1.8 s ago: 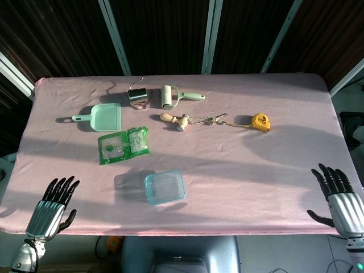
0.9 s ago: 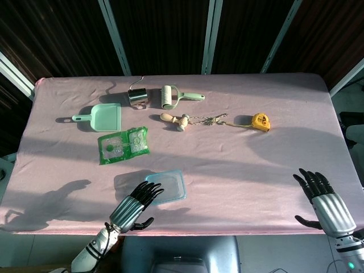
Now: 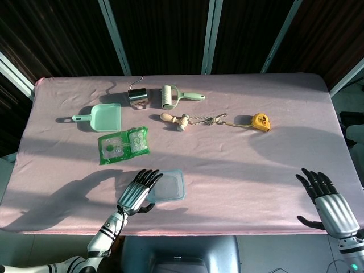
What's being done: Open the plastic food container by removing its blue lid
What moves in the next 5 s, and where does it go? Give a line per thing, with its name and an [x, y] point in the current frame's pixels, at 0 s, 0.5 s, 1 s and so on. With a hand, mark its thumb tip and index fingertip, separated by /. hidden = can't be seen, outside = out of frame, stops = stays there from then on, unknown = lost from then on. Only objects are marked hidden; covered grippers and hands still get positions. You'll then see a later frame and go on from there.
blue plastic lid: [165, 186] [166, 185] [168, 186] [175, 192] [181, 193] stops
clear plastic food container: [165, 187] [166, 186] [168, 187] [175, 193] [181, 193] stops
left robot hand: [154, 204]/[163, 175] [155, 202]/[163, 173] [157, 202]/[165, 174] [161, 207]/[172, 180] [167, 207]/[178, 180] stops
right robot hand: [297, 217]/[296, 175] [296, 217]/[294, 176] [292, 217]/[289, 176] [276, 212]/[269, 177] [242, 199]/[232, 181] [212, 211]/[203, 198] [203, 212]/[198, 202] [201, 211]/[197, 203] [199, 212]/[196, 203] [198, 211]/[195, 203] [197, 211]/[194, 203]

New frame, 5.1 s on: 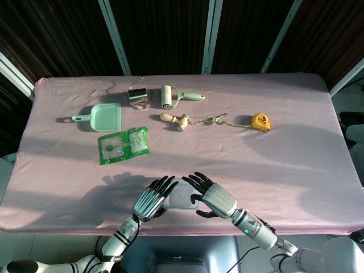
blue plastic lid: [181, 193] [181, 194] [181, 194] [181, 194] [182, 194] [183, 194] [184, 194] [186, 195] [186, 194] [190, 187] [208, 169]
clear plastic food container: [181, 194] [181, 194] [181, 195] [181, 195] [181, 195] [182, 196] [184, 196] [185, 197] stops
left robot hand: [166, 208]/[178, 182] [164, 208]/[178, 183] [163, 209]/[179, 184] [163, 209]/[179, 184] [163, 209]/[179, 185] [164, 208]/[180, 186] [166, 208]/[181, 187] [166, 209]/[182, 188] [167, 208]/[182, 186] [164, 203]/[178, 180] [152, 194]/[165, 172]
right robot hand: [196, 211]/[193, 203] [197, 211]/[195, 203] [197, 210]/[196, 202] [197, 209]/[197, 203] [197, 209]/[198, 202] [197, 206]/[199, 200] [198, 202]/[200, 197] [196, 202]/[198, 199] [196, 200]/[200, 198] [200, 195]/[205, 195] [217, 180]/[221, 180]

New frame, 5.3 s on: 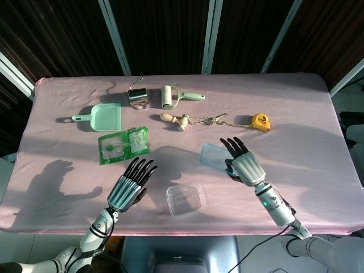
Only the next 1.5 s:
blue plastic lid: [219, 159] [221, 166] stops
left robot hand: [146, 189]/[157, 167] [137, 189]/[147, 166] [107, 196]/[112, 169] [74, 205]/[77, 176]
right robot hand: [227, 171]/[231, 171] [234, 180]/[232, 167] [267, 191]/[260, 156] [301, 197]/[301, 157]

